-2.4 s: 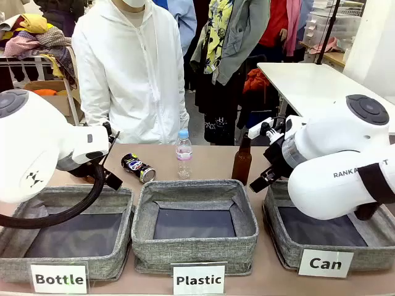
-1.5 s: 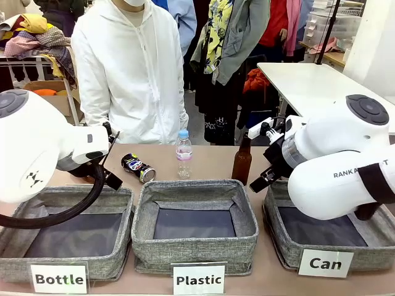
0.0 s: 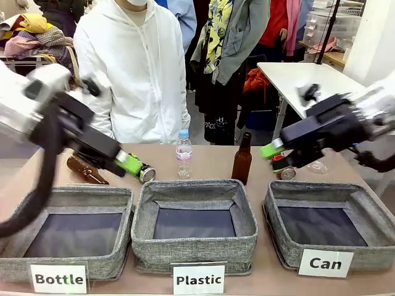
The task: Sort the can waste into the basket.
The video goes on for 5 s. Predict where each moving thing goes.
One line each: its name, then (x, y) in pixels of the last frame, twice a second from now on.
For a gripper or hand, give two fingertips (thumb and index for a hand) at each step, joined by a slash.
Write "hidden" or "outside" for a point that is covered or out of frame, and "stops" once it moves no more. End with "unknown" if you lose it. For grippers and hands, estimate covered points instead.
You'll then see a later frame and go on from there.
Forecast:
brown glass bottle: (243, 160) (243, 160) (243, 160) (243, 160) (243, 160) (243, 160) (241, 159) (213, 119) (179, 108) (149, 121) (118, 162)
hand on the left: outside outside outside outside outside outside outside (148, 125)/(151, 131) (161, 106)/(163, 120) (146, 112)/(146, 132) (122, 147)/(110, 168)
hand on the right: outside outside outside outside outside (229, 150)/(245, 153) (231, 159)/(251, 164) (208, 114)/(221, 128) (177, 101)/(179, 118) (154, 103)/(151, 118) (147, 104)/(142, 118)
robot's left gripper: (137, 168)/(127, 172) (27, 119)/(33, 142) outside outside outside (43, 92)/(28, 116) (98, 116)/(75, 121) (108, 134)/(85, 138) (109, 129)/(87, 132) (116, 127)/(103, 124) outside
robot's right gripper: (273, 170)/(262, 154) (349, 149)/(352, 120) outside stops

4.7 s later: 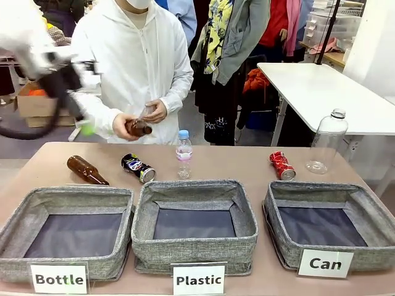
brown glass bottle: (138, 128) (106, 184) (92, 224) stops
small plastic bottle with blue cap: (184, 155) (184, 155) (184, 155) (184, 155) (184, 155) (184, 155) (184, 155) (184, 155) (184, 155) (183, 154) (189, 147)
hand on the left: (136, 117)/(136, 139) (112, 167)/(93, 187) (99, 208)/(79, 227) (122, 146)/(114, 159) (156, 86)/(159, 93) (147, 78)/(154, 85) (146, 79)/(154, 86) (152, 81)/(159, 88) (167, 81)/(174, 89) (173, 84)/(180, 91) (174, 87)/(182, 94)
hand on the right: (146, 105)/(141, 118) (147, 103)/(143, 117) (148, 104)/(145, 118) (146, 108)/(140, 122) (143, 112)/(136, 126) (139, 112)/(135, 128) (139, 112)/(134, 129) (151, 115)/(147, 129) (176, 123)/(177, 129) (184, 135)/(189, 146) (185, 142)/(193, 159)
robot's left gripper: (87, 134)/(86, 130) outside outside outside outside (57, 137)/(81, 126) (94, 151)/(114, 136) (114, 170)/(129, 152) (116, 168)/(131, 149) (123, 166)/(141, 149) (104, 157)/(124, 138)

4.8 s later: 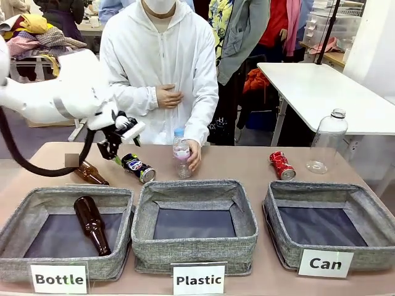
crushed black can: (138, 168) (138, 168) (138, 168) (138, 168) (138, 168) (138, 168) (138, 168) (140, 167) (142, 166) (141, 163) (112, 155)
small plastic bottle with blue cap: (182, 154) (201, 136) (202, 194) (199, 211) (195, 216) (191, 221) stops
hand on the left: (174, 86)/(181, 94) (173, 88)/(182, 96) (168, 90)/(177, 100) (161, 90)/(170, 98) (154, 88)/(162, 96) (147, 87)/(155, 93) (146, 84)/(155, 91) (149, 84)/(157, 91) (166, 86)/(174, 92) (194, 89)/(201, 96) (211, 91)/(215, 99)
hand on the right: (183, 145)/(188, 162) (187, 137)/(201, 155) (195, 182)/(212, 193) (192, 176)/(205, 185) (185, 158)/(193, 164) (178, 142)/(181, 147) (178, 140)/(181, 145) (182, 140)/(184, 145) (197, 142)/(200, 147) (225, 145)/(229, 148) (275, 141)/(290, 140)
robot's left gripper: (121, 164)/(139, 147) (47, 162)/(71, 136) outside outside/(10, 131) (76, 142)/(97, 121) (112, 146)/(131, 132) (126, 165)/(145, 153) (129, 169)/(148, 157) (137, 168)/(140, 166) (135, 167)/(140, 164) (113, 156)/(119, 152)

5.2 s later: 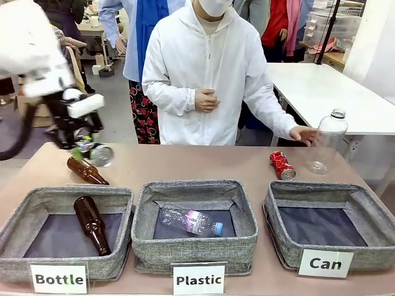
crushed black can: (93, 151) (74, 174) (69, 179) (61, 168) (46, 167) (47, 170) (142, 160) (244, 149) (290, 161) (320, 175) (321, 192)
small plastic bottle with blue cap: (191, 221) (191, 221) (191, 221) (191, 221) (189, 228) (186, 238) stops
large clear plastic bottle: (327, 142) (319, 134) (281, 145) (226, 174) (198, 195) (189, 208) stops
hand on the left: (214, 91)/(217, 99) (211, 93)/(216, 101) (203, 94)/(208, 102) (192, 94)/(198, 103) (186, 94)/(192, 103) (178, 94)/(185, 102) (154, 94)/(161, 102) (143, 96)/(149, 104) outside outside (103, 149)/(94, 163)
hand on the right: (300, 139)/(321, 135) (300, 142)/(330, 135) (267, 152)/(296, 151) (220, 175)/(244, 183) (204, 156)/(219, 165) (205, 123)/(209, 128) (192, 144)/(196, 148) outside outside outside outside
robot's left gripper: (83, 158)/(97, 150) (60, 190)/(74, 176) (56, 198)/(67, 183) (76, 184)/(84, 171) outside/(7, 179) (24, 195)/(35, 178) (133, 183)/(138, 170) (238, 166)/(235, 159) (303, 189)/(295, 181) (312, 187)/(303, 178) (312, 201)/(306, 192)

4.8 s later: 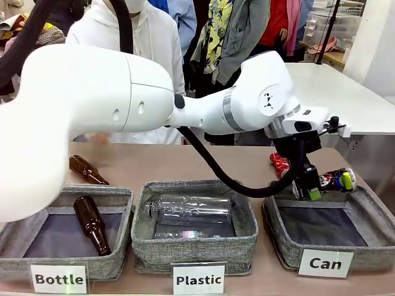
brown glass bottle: (86, 170) (86, 170) (80, 154) (70, 172) (63, 215) (65, 221) (65, 224) stops
crushed black can: (324, 183) (316, 204) (321, 217) (325, 225) stops
hand on the left: (109, 139)/(102, 154) (95, 165)/(83, 175) outside outside outside (117, 127)/(114, 139) (128, 118)/(128, 127) (147, 102)/(151, 109) (154, 97)/(158, 104) (152, 101)/(157, 107) (156, 105)/(160, 112)
robot's left gripper: (315, 196)/(308, 187) (306, 206)/(302, 195) (307, 202)/(302, 189) (308, 201)/(304, 187) (305, 195)/(298, 183) (261, 175)/(255, 164) (219, 173)/(215, 161) (196, 143)/(193, 138) (90, 140)/(104, 148) outside/(10, 160) outside/(5, 165)
robot's right gripper: outside outside outside outside outside outside (380, 159)/(376, 125) (364, 155)/(366, 118) (301, 162)/(310, 126) (305, 172)/(314, 147) (308, 169)/(316, 145)

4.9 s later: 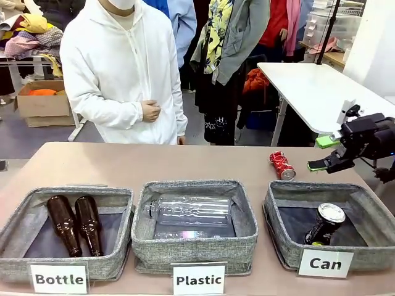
hand on the left: (156, 102)/(160, 109) (156, 117)/(159, 125) outside outside outside outside outside outside outside outside outside
robot's right gripper: (310, 168)/(318, 143) (307, 171)/(315, 146) (307, 171)/(315, 146) (311, 156)/(298, 142) (327, 154)/(301, 146) (326, 153)/(301, 144) (317, 144)/(291, 140) (300, 158)/(275, 156) (295, 168)/(271, 167) (289, 172)/(272, 171) (288, 172)/(275, 171)

